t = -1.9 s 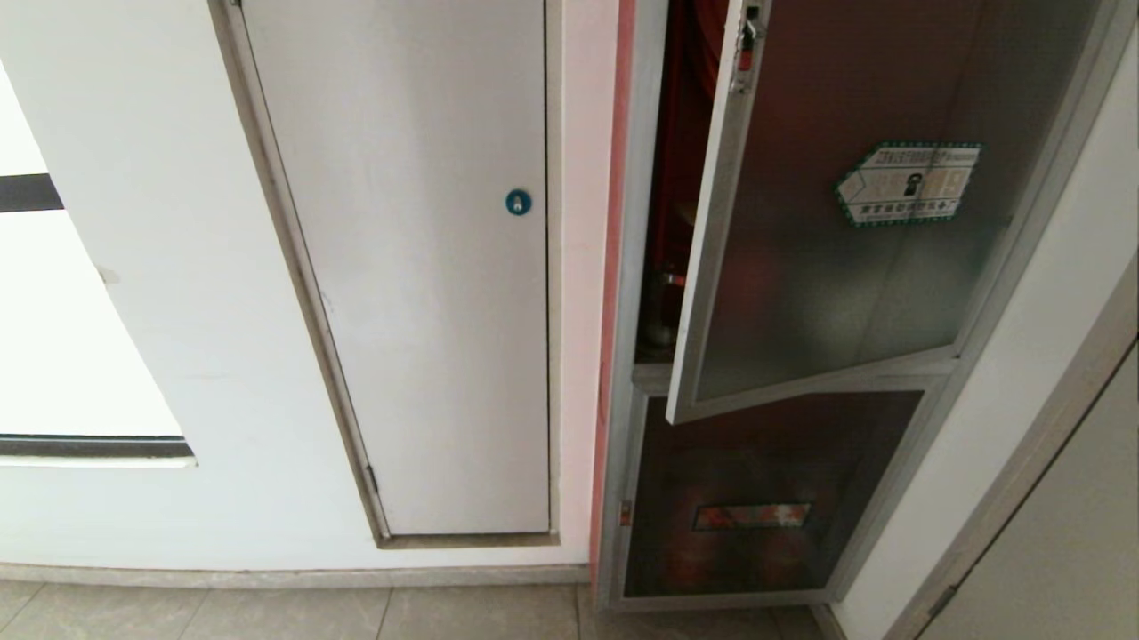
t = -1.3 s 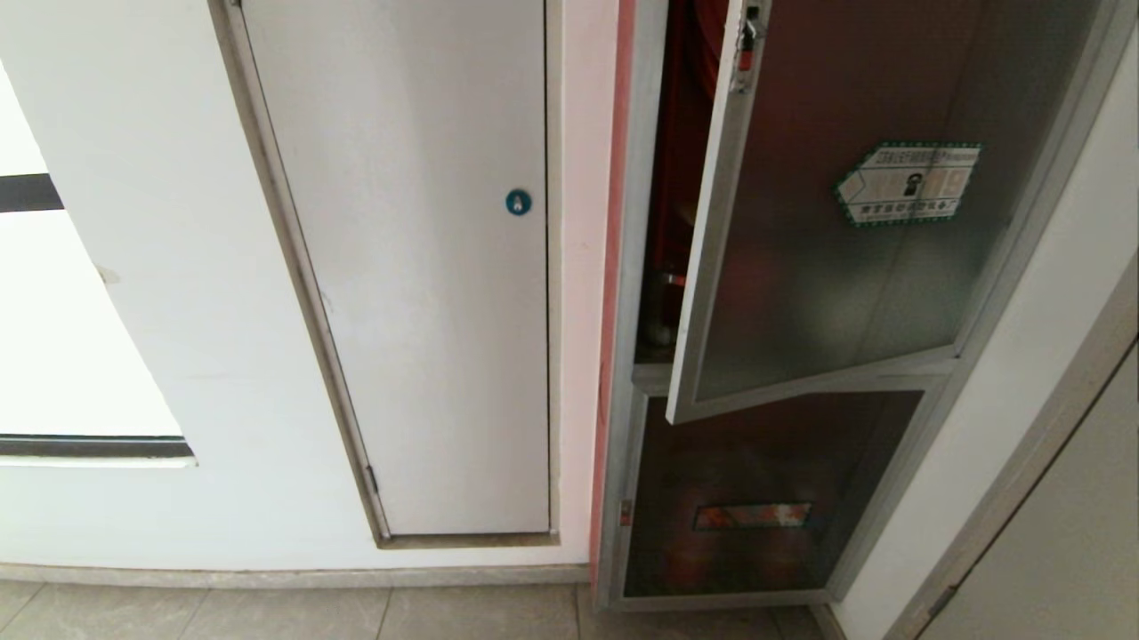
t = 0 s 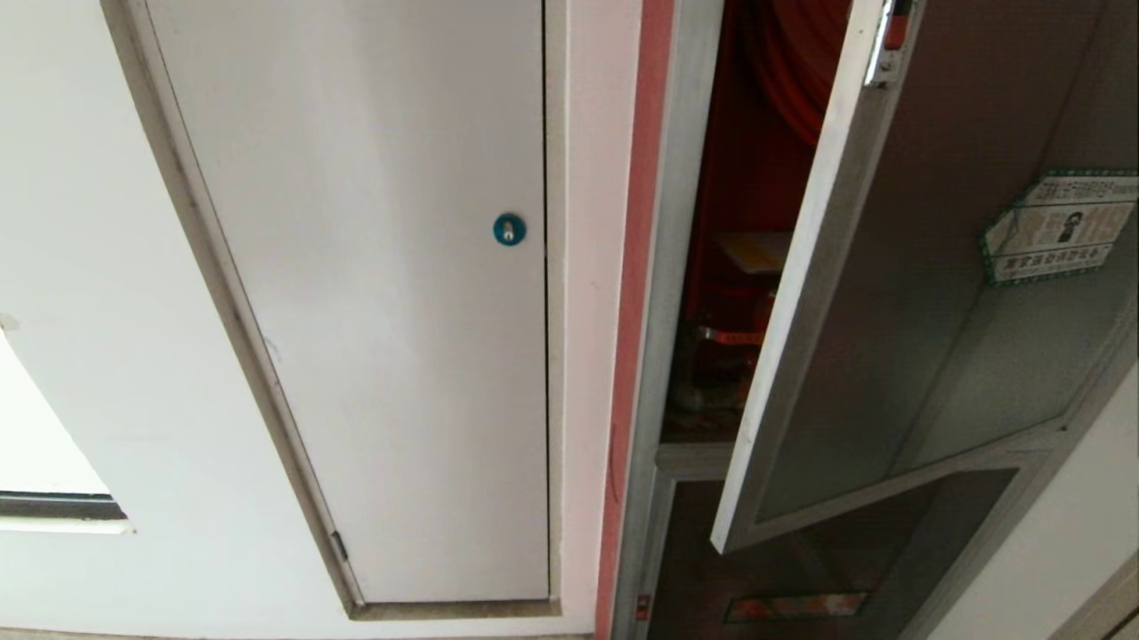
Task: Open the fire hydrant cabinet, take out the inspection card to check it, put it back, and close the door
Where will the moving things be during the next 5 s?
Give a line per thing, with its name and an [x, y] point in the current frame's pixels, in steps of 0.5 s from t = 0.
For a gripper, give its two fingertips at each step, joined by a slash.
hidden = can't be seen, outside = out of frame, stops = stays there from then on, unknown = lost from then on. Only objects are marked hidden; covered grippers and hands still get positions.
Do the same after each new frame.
metal-framed glass cabinet door: [950, 244] [990, 332] [1030, 420] [1030, 420] [1030, 420] [1030, 420] [1030, 420] [1030, 420] [1013, 386] [973, 315] [949, 294]
robot's right gripper: outside outside outside outside outside outside outside outside [1022, 321]/[1021, 319] [882, 304]/[883, 303] [820, 305]/[821, 304]

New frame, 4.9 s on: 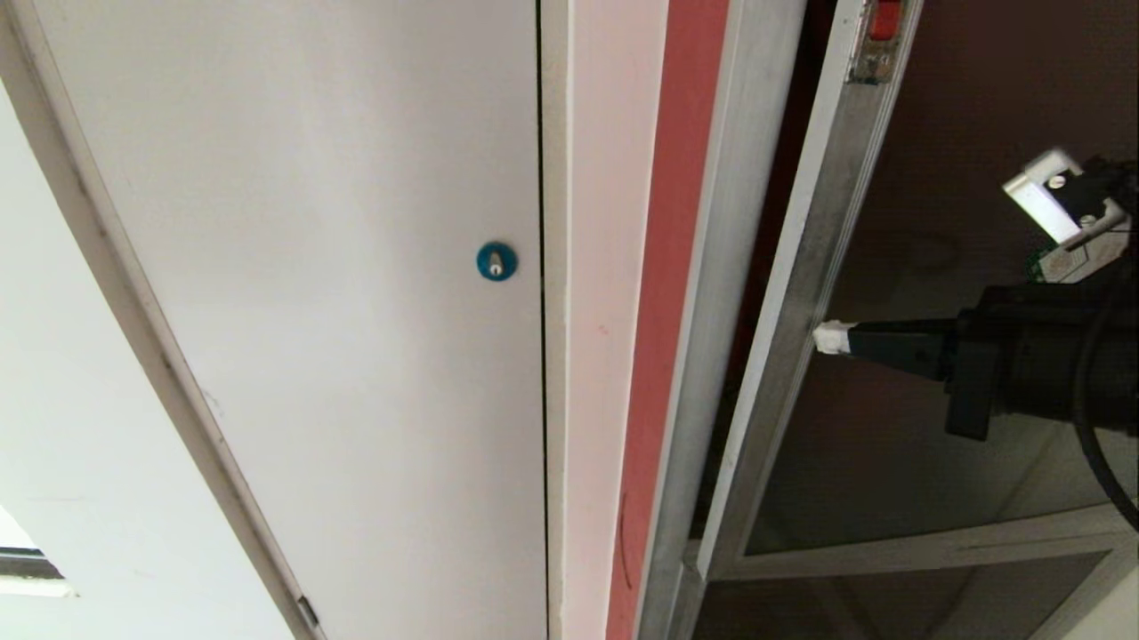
robot's right gripper: [832, 302]/[833, 301] [790, 288]/[791, 288] [777, 275]/[778, 275] [798, 244]/[800, 243] [925, 3]/[926, 3] outside outside outside outside outside outside

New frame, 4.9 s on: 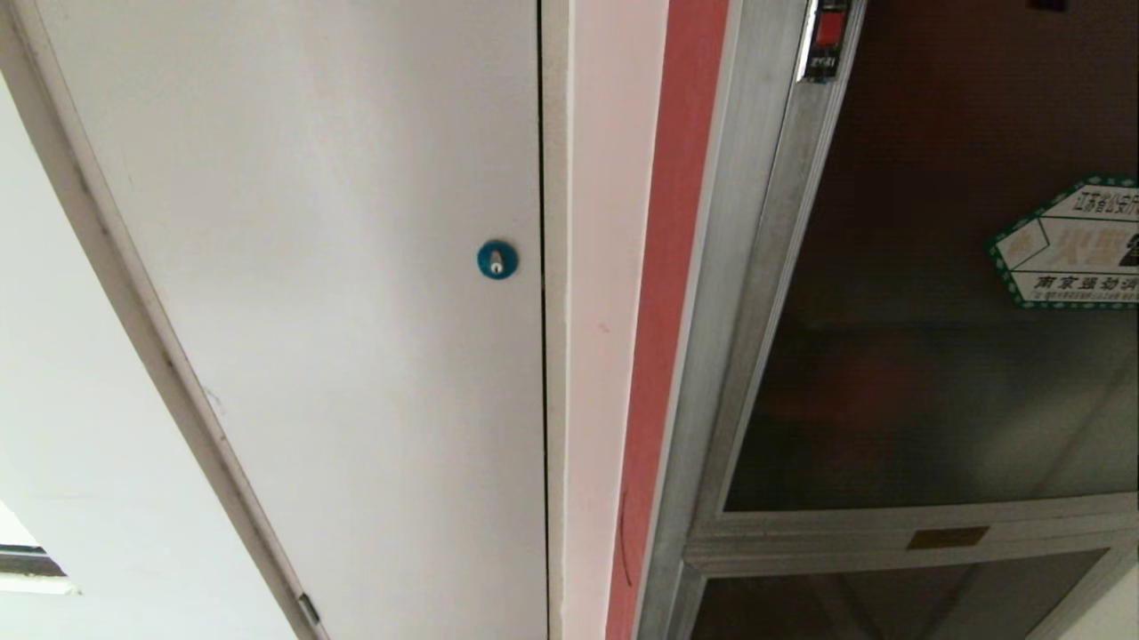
robot's right gripper: outside outside outside [826, 16]/[828, 18] [832, 13]/[833, 14] outside outside outside outside outside outside

